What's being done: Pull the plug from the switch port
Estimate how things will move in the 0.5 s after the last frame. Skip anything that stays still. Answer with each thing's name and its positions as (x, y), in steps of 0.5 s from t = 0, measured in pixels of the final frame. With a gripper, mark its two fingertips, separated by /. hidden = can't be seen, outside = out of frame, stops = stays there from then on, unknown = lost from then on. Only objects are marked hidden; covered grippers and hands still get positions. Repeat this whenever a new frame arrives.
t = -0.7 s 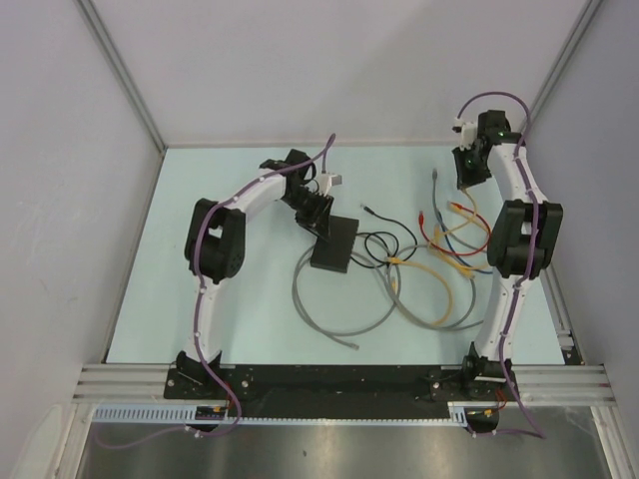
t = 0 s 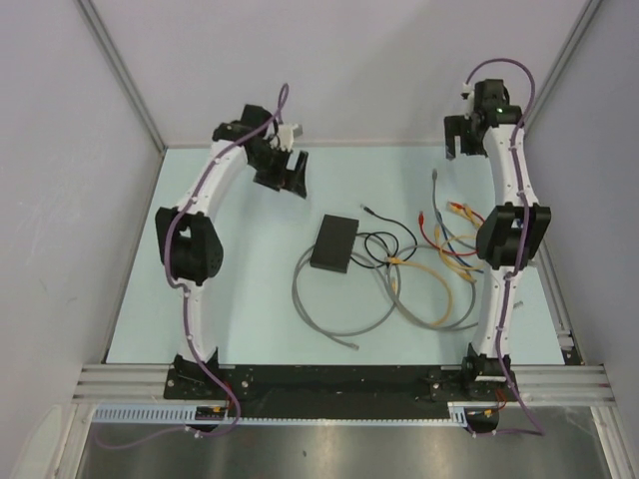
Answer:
robot's left gripper: (281, 191)/(306, 196) (262, 171)/(289, 180)
robot's right gripper: (452, 159)/(484, 156) (396, 184)/(426, 178)

